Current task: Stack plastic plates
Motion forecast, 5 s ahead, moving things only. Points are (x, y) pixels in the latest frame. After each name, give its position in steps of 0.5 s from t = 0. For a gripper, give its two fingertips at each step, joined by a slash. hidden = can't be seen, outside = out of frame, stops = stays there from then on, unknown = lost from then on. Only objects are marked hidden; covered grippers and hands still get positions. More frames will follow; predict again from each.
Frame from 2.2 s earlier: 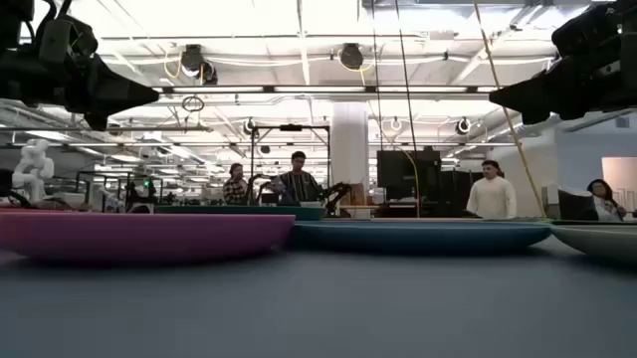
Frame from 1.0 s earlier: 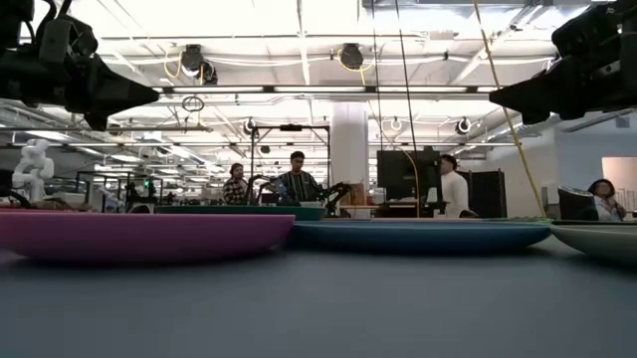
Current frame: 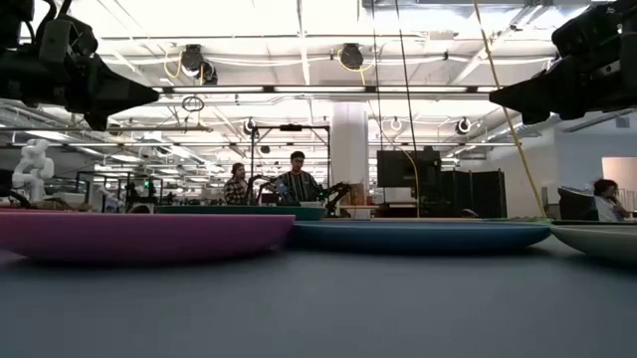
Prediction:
robot's left gripper: (157, 96)/(157, 95) (157, 94)/(157, 93) (147, 24)/(147, 22) (143, 13)/(142, 12) (153, 44)/(153, 42) (147, 27)/(146, 25) (145, 25)/(145, 23) (141, 19)/(141, 18) (141, 22)/(141, 20) (145, 29)/(145, 27) (146, 30)/(146, 28)
robot's right gripper: (495, 98)/(493, 99) (494, 92)/(492, 94) (482, 52)/(481, 54) (445, 49)/(444, 51) (393, 35)/(393, 37) (373, 63)/(374, 66) (392, 102)/(393, 104) (450, 119)/(450, 121) (475, 124)/(475, 125) (580, 145)/(567, 149) outside/(627, 219)

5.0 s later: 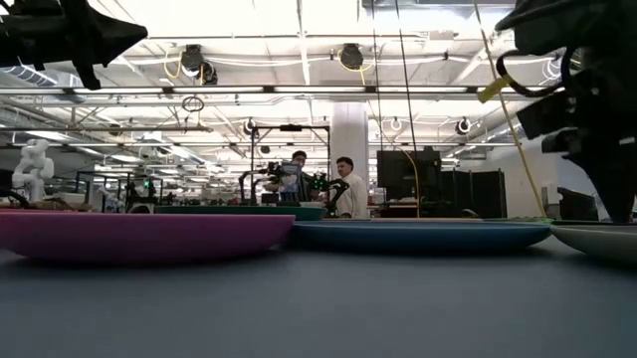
gray plastic plate: (603, 243) (602, 243) (600, 242) (588, 187) (554, 122) (478, 143) (438, 180) (423, 210) (423, 223) stops
robot's left gripper: (146, 30)/(146, 28) (147, 32)/(147, 30) (148, 33)/(148, 32) (148, 34)/(148, 32) (148, 34)/(148, 32) (144, 27)/(144, 25) (144, 26)/(144, 25) (144, 27)/(144, 25) (146, 30)/(146, 28) (157, 37)/(157, 35) (187, 79)/(187, 78)
robot's right gripper: outside/(627, 219) outside/(626, 237) outside outside (578, 95)/(578, 95) (474, 109)/(474, 109) (457, 148)/(457, 148) (445, 181)/(447, 183) (426, 172)/(429, 176) (393, 93)/(391, 98) (417, 37)/(415, 40)

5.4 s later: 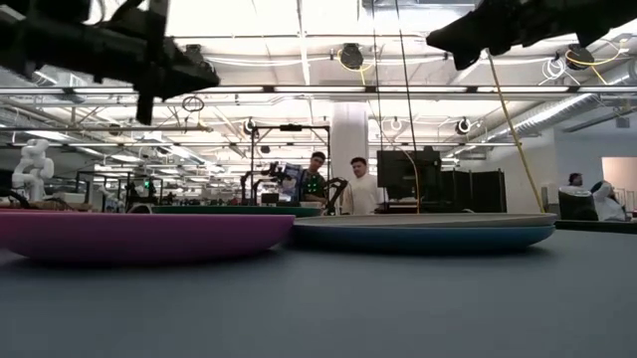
robot's left gripper: (223, 80)/(224, 79) (231, 133)/(232, 133) (229, 158)/(230, 157) (231, 162)/(232, 162) (234, 160)/(235, 160) (237, 159)/(238, 159) (238, 158)/(239, 158) (245, 163)/(246, 162) (248, 184)/(249, 183) (238, 187)/(241, 186) (223, 194)/(231, 193)
robot's right gripper: (431, 37)/(428, 39) (440, 56)/(438, 59) (455, 87)/(453, 90) (494, 192)/(495, 193) (492, 205)/(492, 206) (489, 211)/(489, 212) (485, 209)/(486, 210) (481, 198)/(481, 199) (466, 178)/(467, 179) (457, 163)/(458, 164) (461, 168)/(462, 168)

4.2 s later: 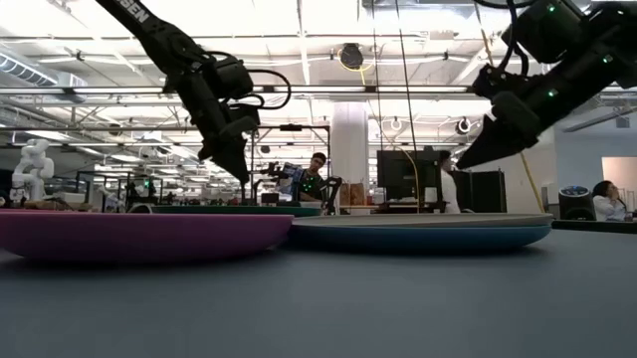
dark green plastic plate: (238, 217) (238, 217) (238, 217) (238, 217) (238, 217) (241, 217) (245, 211) (268, 179) (305, 130) (346, 138) (365, 168)
robot's left gripper: (248, 182)/(248, 182) (228, 188)/(234, 188) (222, 204)/(230, 204) (220, 215)/(228, 215) (221, 215)/(227, 215) (221, 216)/(222, 216) (222, 211)/(222, 211) (233, 156)/(233, 156) (276, 118)/(276, 118) (305, 116)/(305, 116) (308, 133)/(310, 132)

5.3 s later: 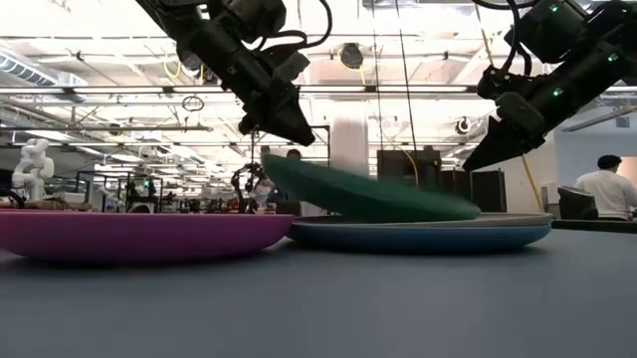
dark green plastic plate: (368, 194) (405, 206) stops
purple plastic plate: (141, 238) (141, 238) (141, 238) (141, 238) (141, 238) (141, 238) (141, 238) (141, 238) (143, 233) (144, 227) (162, 194)
robot's left gripper: (311, 142)/(315, 139) (295, 152)/(300, 149) (261, 124)/(263, 123) (224, 112)/(220, 109) (202, 143)/(195, 139) (206, 176)/(202, 173) (201, 211)/(197, 211) (189, 219)/(186, 219) (179, 234)/(177, 235) (186, 224)/(186, 224) (197, 169)/(197, 169)
robot's right gripper: (465, 167)/(465, 167) (465, 167)/(465, 167) (461, 163)/(463, 164) (438, 127)/(439, 129) (423, 85)/(423, 86) (418, 64)/(418, 65) (419, 68)/(419, 69) stops

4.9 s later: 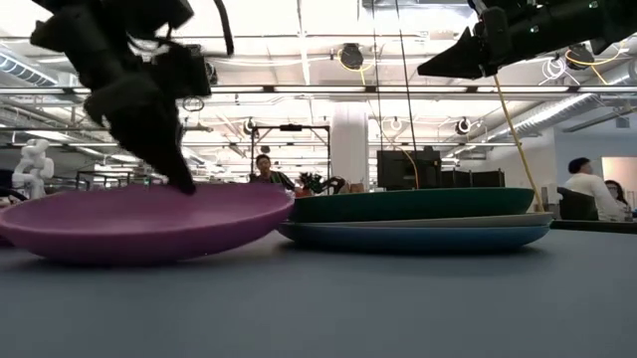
purple plastic plate: (145, 223) (229, 107) (297, 104) (324, 116) (331, 152) (339, 189) hidden hidden hidden hidden hidden
robot's left gripper: (197, 186)/(197, 186) (231, 95)/(232, 95) (266, 112)/(267, 112) (285, 114)/(285, 114) (292, 126)/(293, 125) (307, 142)/(310, 140) (307, 143)/(310, 141) (263, 148)/(266, 147) (179, 149)/(178, 149) (112, 161)/(103, 163) (52, 225)/(35, 233)

